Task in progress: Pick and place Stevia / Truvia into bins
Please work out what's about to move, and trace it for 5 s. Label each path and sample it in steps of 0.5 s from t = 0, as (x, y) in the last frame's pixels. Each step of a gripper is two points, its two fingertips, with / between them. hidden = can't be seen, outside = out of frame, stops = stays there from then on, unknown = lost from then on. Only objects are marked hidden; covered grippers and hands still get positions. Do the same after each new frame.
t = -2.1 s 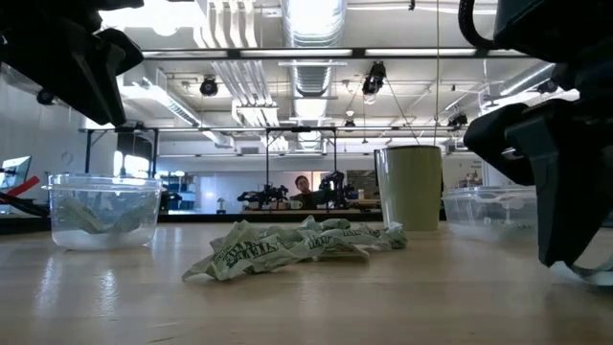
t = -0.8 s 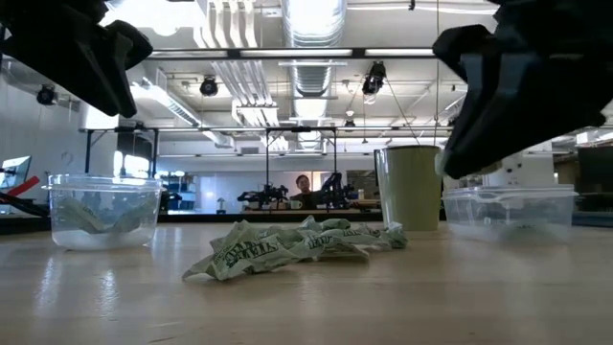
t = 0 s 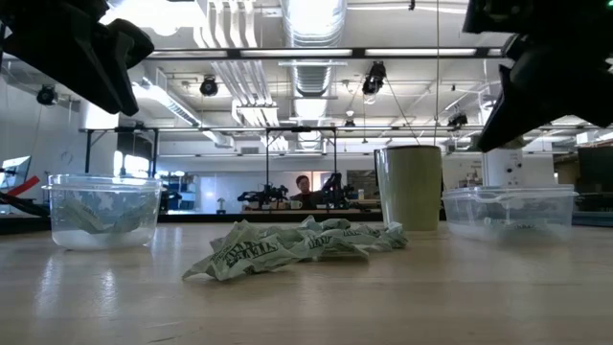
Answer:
green stevia packet: (498, 142) (508, 157) (508, 201) (508, 218) stops
green stevia packet: (242, 259) (242, 259) (242, 259) (242, 259) (242, 259) (242, 259) (243, 260) (243, 261) (244, 263) (251, 252) (203, 157)
robot's left gripper: (133, 110)/(121, 109) (134, 109)/(122, 108) (149, 92)/(136, 90) (167, 81)/(151, 80) (224, 101)/(203, 105) (244, 195)/(225, 205) (247, 218)/(234, 224) (247, 244)/(232, 251) (252, 270)/(239, 278) (248, 249)/(248, 249) (199, 153)/(199, 153)
robot's right gripper: (479, 148)/(479, 148) (492, 167)/(492, 167) (481, 162)/(479, 160) (478, 138)/(475, 139) (499, 126)/(492, 128) (510, 116)/(503, 119) (508, 115)/(501, 117) (505, 113)/(499, 116) (504, 114)/(498, 116) stops

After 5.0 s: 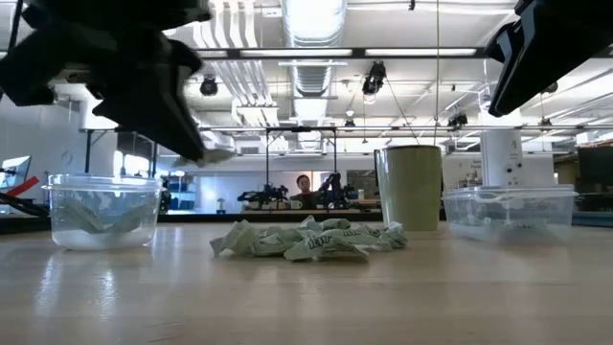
green stevia packet: (203, 157) (141, 174) (111, 183) (107, 190) (106, 199) (106, 207) stops
robot's left gripper: (199, 153)/(199, 153) (130, 160)/(130, 160) (108, 181)/(108, 181) (104, 180)/(96, 186) (101, 150)/(88, 154) (136, 87)/(126, 89) (133, 92)/(122, 94) stops
robot's right gripper: (500, 114)/(495, 116) (495, 112)/(490, 114) (494, 112)/(490, 114) (475, 95)/(470, 98) (445, 64)/(438, 67) (373, 130)/(367, 131) (367, 201)/(358, 198) (353, 232)/(342, 227) (355, 234)/(349, 231) stops

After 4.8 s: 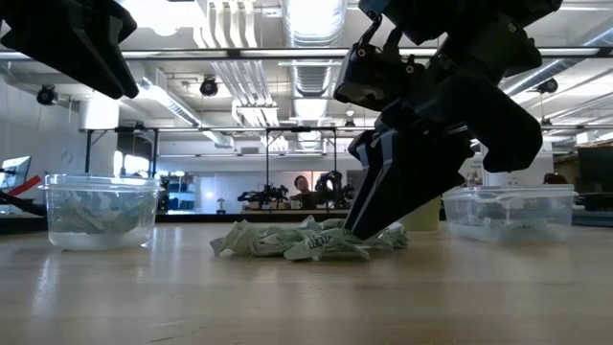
green stevia packet: (354, 239) (355, 240) (338, 224) (389, 206) (440, 187) (490, 169) (491, 188) (491, 207) stops
robot's left gripper: (133, 91)/(121, 92) (133, 91)/(121, 92) (133, 91)/(121, 92) (133, 91)/(121, 92) (133, 91)/(121, 92) (134, 90)/(122, 91) (134, 90)/(122, 91) (152, 76)/(140, 77) (226, 121)/(219, 127) (250, 183)/(244, 190) (255, 212)/(248, 221)
robot's right gripper: (357, 236)/(350, 233) (356, 239)/(352, 236) (341, 223)/(341, 223) (387, 199)/(387, 199) (451, 152)/(451, 152) (492, 165)/(492, 165) (505, 174)/(505, 173) (493, 163)/(490, 156) (435, 131)/(433, 127) (425, 125)/(422, 121) (424, 125)/(422, 122)

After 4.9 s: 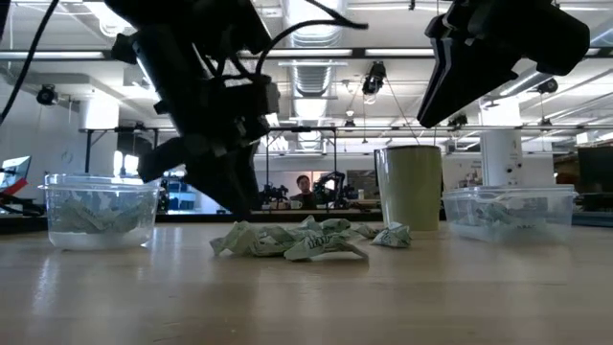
green stevia packet: (241, 235) (241, 236) (242, 235) (190, 196) (138, 157) (106, 147) (103, 183) (101, 204) stops
robot's left gripper: (257, 207)/(250, 215) (253, 220)/(246, 228) (251, 223)/(250, 224) (261, 183)/(261, 183) (176, 110)/(176, 110) (104, 143)/(104, 143) (100, 155)/(96, 155) (103, 156)/(89, 157) (91, 157)/(76, 157) (96, 137)/(82, 134) (115, 118)/(104, 115)
robot's right gripper: (424, 125)/(422, 122) (424, 126)/(422, 123) (424, 126)/(422, 123) (425, 126)/(423, 124) (425, 128)/(423, 125) (424, 127)/(422, 125) (425, 130)/(423, 128) (409, 131)/(405, 131) (402, 178)/(394, 175) (403, 202)/(391, 197) (400, 236)/(390, 227)

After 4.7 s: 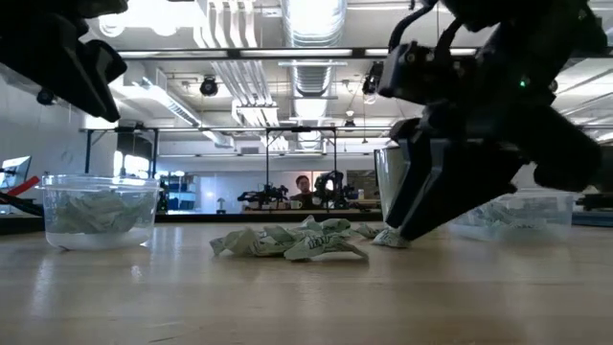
green stevia packet: (392, 237) (393, 236) (395, 235) (439, 199) (484, 163) (499, 176) (506, 200) (511, 215) stops
robot's left gripper: (114, 115)/(103, 111) (114, 119)/(103, 116) (114, 119)/(103, 116) (114, 119)/(103, 116) (114, 119)/(103, 116) (115, 133)/(104, 132) (161, 70)/(145, 65) (188, 100)/(165, 106) (244, 175)/(223, 189) (267, 228)/(252, 244) (255, 244)/(244, 254)
robot's right gripper: (403, 235)/(391, 226) (404, 240)/(395, 232) (402, 238)/(402, 237) (408, 190)/(407, 190) (491, 154)/(491, 154) (510, 169)/(509, 167) (513, 171)/(507, 161) (468, 131)/(463, 126) (464, 129)/(460, 125) stops

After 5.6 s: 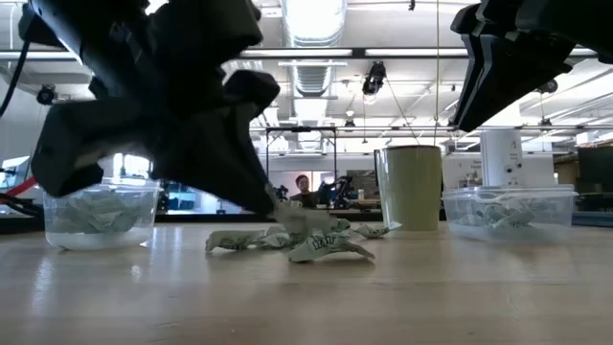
green stevia packet: (301, 218) (247, 115) (159, 162) (119, 184) (110, 190) (108, 192) (105, 195) (102, 198) stops
robot's left gripper: (271, 208)/(271, 208) (221, 109)/(221, 109) (129, 154)/(129, 154) (97, 172)/(97, 172) (88, 175)/(88, 175) (91, 174)/(89, 175) (98, 160)/(85, 164) (96, 114)/(81, 114) (99, 105)/(85, 105) stops
robot's right gripper: (463, 129)/(460, 126) (464, 131)/(461, 128) (462, 131)/(459, 128) (461, 130)/(458, 128) (461, 130)/(458, 127) (460, 130)/(457, 127) (441, 126)/(438, 124) (384, 122)/(376, 122) (366, 215)/(352, 213) (354, 260)/(340, 251) (351, 258)/(351, 257)

